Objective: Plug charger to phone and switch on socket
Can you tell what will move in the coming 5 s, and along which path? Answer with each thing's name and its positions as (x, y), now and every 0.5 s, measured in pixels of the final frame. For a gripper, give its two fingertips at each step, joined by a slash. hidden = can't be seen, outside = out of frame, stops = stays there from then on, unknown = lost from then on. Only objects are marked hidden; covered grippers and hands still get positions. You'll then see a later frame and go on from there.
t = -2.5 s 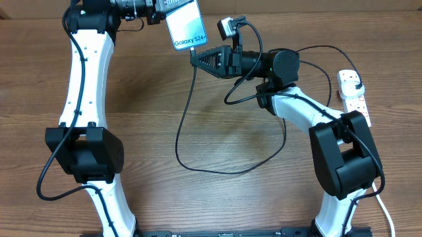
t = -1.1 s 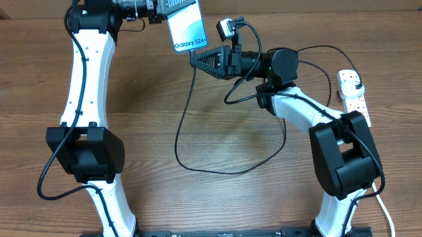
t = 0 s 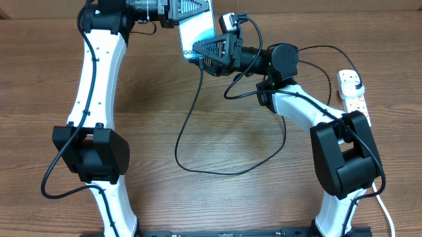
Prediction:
Galaxy smartphone: (196, 30) (186, 27) (176, 24) (181, 30) (197, 45) (207, 71) (210, 91) (215, 99) (219, 104) (221, 106) (222, 108)
black charging cable: (261, 112) (259, 111) (257, 110) (258, 111) (262, 116) (264, 120) (266, 124) (267, 125) stops
robot's left gripper: (207, 6)/(207, 6) (192, 2)/(192, 2) (182, 0)/outside (183, 3)/(183, 3) (207, 38)/(208, 38) (214, 65)/(214, 65) (217, 84)/(218, 84) (221, 94)/(221, 93) (222, 96)/(223, 96) (225, 98)/(226, 98) (226, 101)/(226, 101)
robot's right gripper: (197, 47)/(191, 55) (212, 37)/(206, 46) (225, 48)/(229, 69) (262, 68)/(275, 89) (280, 56)/(296, 75) stops

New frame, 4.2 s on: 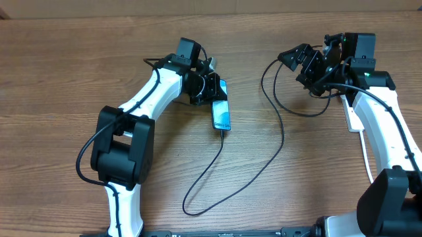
Galaxy smartphone: (220, 105) (222, 107) (221, 109) (221, 111) (221, 113) stops
robot's left gripper: (225, 98)/(225, 97) (226, 100)/(226, 100) (224, 102)/(225, 102) (224, 106)/(224, 106) (223, 107)/(225, 106) (222, 108)/(225, 107) (222, 109)/(225, 107) (222, 109)/(226, 107) (222, 110)/(227, 107) (221, 110)/(228, 107) (221, 111)/(230, 106)

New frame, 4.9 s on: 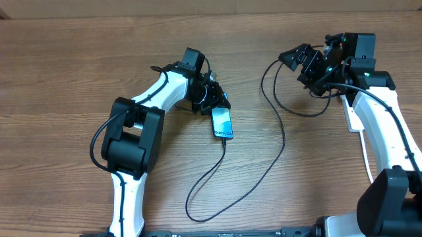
robot's left gripper: (221, 111)/(230, 106) (221, 111)/(231, 106) (220, 112)/(234, 104) (218, 112)/(238, 101) (217, 112)/(239, 100) (218, 112)/(239, 100) (217, 114)/(239, 101) (216, 114)/(238, 102) (215, 115)/(238, 102) (212, 117)/(235, 104) (206, 118)/(229, 104)

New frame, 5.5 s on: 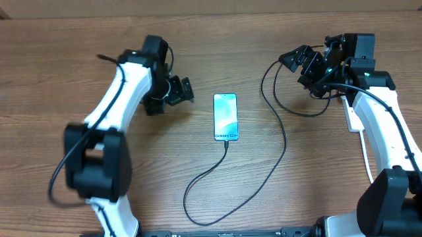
robot's left gripper: (163, 111)/(191, 100) (125, 109)/(160, 97) (114, 112)/(152, 99) stops
robot's right gripper: (282, 60)/(300, 78) (284, 62)/(303, 80) (285, 62)/(304, 80) (284, 64)/(304, 81) (304, 59)/(325, 77) (381, 46)/(405, 69) (370, 65)/(393, 86) (359, 74)/(381, 93) (341, 79)/(364, 95) (341, 83)/(363, 98) (340, 82)/(363, 98)

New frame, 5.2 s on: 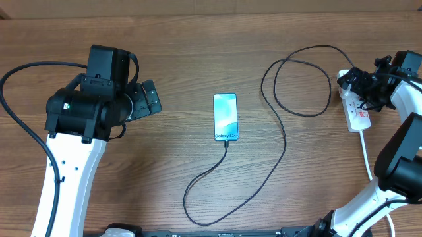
robot's right gripper: (340, 81)/(363, 97) (340, 82)/(362, 97) (339, 82)/(362, 97) (338, 83)/(361, 98) (336, 82)/(359, 97) (338, 83)/(358, 100) (352, 80)/(374, 100) (367, 85)/(392, 110) (383, 83)/(410, 110) stops

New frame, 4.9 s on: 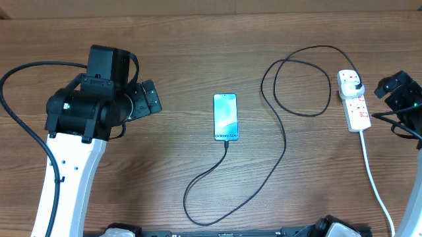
robot's left gripper: (114, 111)/(152, 99) (114, 111)/(152, 99) (111, 111)/(149, 99) (113, 125)/(149, 115) (116, 105)/(153, 103) (114, 118)/(152, 121) (110, 127)/(147, 129) (114, 138)/(150, 139) (114, 138)/(150, 140) (111, 138)/(147, 139) (109, 139)/(145, 139)

